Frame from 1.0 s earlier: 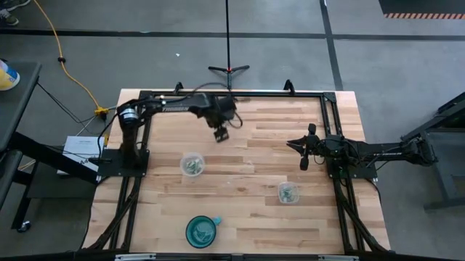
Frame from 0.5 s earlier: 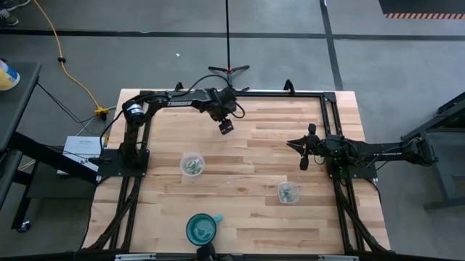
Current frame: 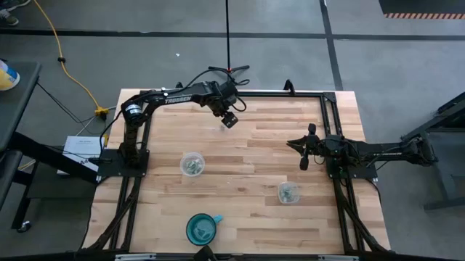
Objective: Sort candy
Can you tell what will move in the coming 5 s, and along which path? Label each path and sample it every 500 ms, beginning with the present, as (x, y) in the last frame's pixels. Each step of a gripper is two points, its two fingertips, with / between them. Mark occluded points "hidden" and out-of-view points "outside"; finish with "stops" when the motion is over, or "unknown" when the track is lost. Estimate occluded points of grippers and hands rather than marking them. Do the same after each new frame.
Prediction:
small wrapped candy: (223, 128) (223, 128) (223, 128) hidden hidden hidden hidden hidden (192, 166) stops
robot's left gripper: (223, 113)/(230, 121) (220, 117)/(228, 124) (222, 123)/(230, 129) (222, 124)/(228, 129) (224, 127)/(225, 128) (213, 133)/(213, 134) (190, 157)/(191, 158) (187, 161)/(188, 164) (225, 146)/(226, 156) (202, 146)/(202, 152) (186, 148)/(186, 151)

